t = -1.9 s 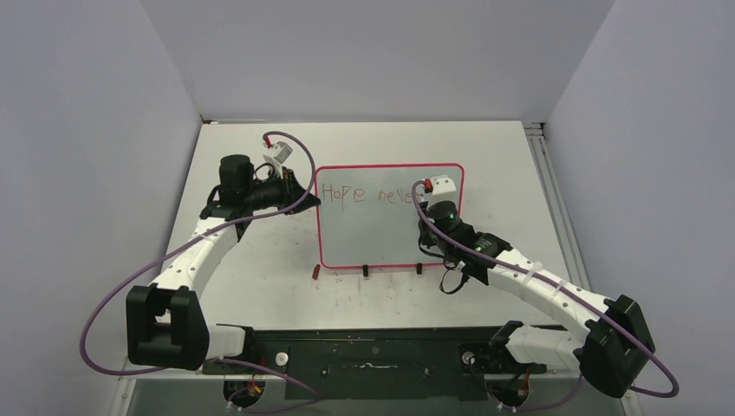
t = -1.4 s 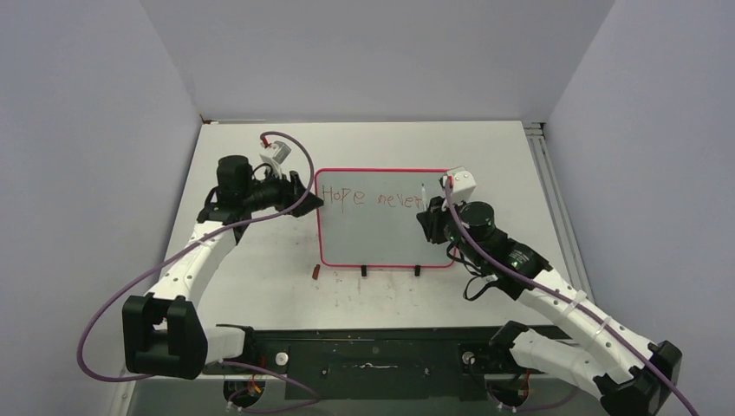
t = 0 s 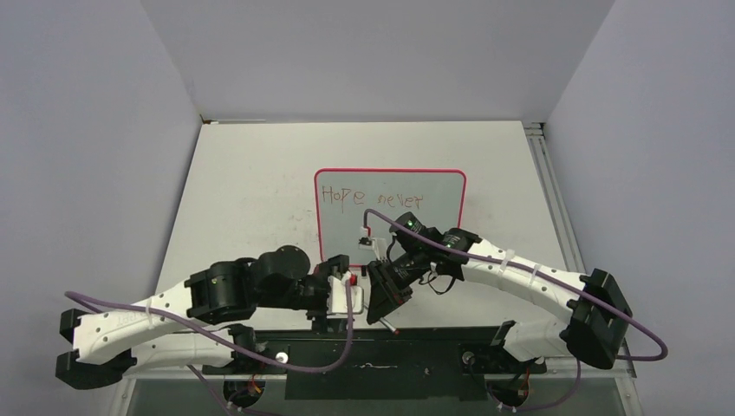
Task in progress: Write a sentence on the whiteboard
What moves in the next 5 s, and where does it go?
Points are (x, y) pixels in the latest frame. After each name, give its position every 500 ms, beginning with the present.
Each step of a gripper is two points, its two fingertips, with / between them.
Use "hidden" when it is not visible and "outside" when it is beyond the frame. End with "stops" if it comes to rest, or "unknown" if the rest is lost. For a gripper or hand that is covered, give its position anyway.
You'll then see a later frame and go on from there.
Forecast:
white marker with red tip: (381, 317) (380, 318) (378, 314) (376, 290) (374, 271) hidden hidden (384, 239) (412, 214) (424, 207) (428, 210)
robot's left gripper: (356, 280)/(355, 317) (359, 302)/(356, 329) (364, 307)/(363, 322) (363, 310)/(363, 314) (356, 282)/(357, 285) (363, 294)/(363, 297) (363, 295)/(363, 298) (352, 259)/(362, 287) (311, 195)/(337, 217) (298, 204)/(318, 211) (297, 198)/(317, 204)
robot's right gripper: (370, 321)/(372, 320) (369, 323)/(371, 322) (366, 328)/(369, 327) (374, 292)/(384, 288) (384, 277)/(399, 265) (365, 295)/(375, 287) (364, 295)/(368, 292) (376, 267)/(379, 264) (425, 209)/(431, 207) stops

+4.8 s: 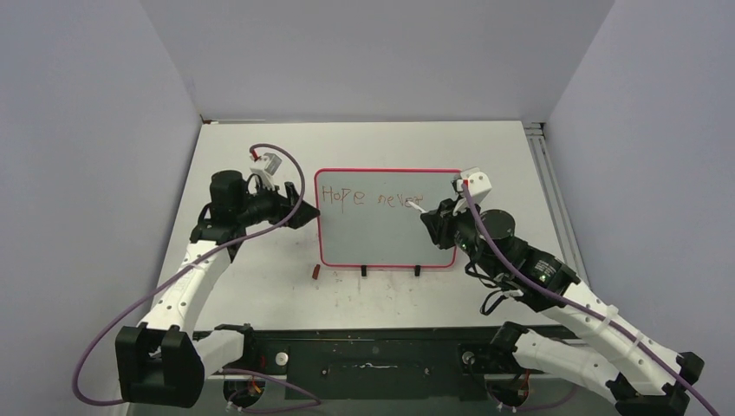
white marker with red tip: (424, 211) (437, 207) (410, 223) (358, 253) (363, 242) (367, 237) (367, 237) (367, 237) (366, 238) (366, 242) (367, 245)
robot's left gripper: (299, 205)/(318, 210) (303, 201)/(322, 207) (310, 206)/(322, 210) (314, 209)/(321, 211) stops
robot's right gripper: (424, 214)/(430, 212) (439, 210)/(444, 208) (420, 223)/(425, 221) (357, 257)/(362, 254) (362, 243)/(367, 241) (367, 239)/(372, 237) (367, 239)/(373, 237) (367, 239)/(373, 237) (366, 240)/(371, 238) (367, 244)/(372, 243) (369, 248)/(374, 246)

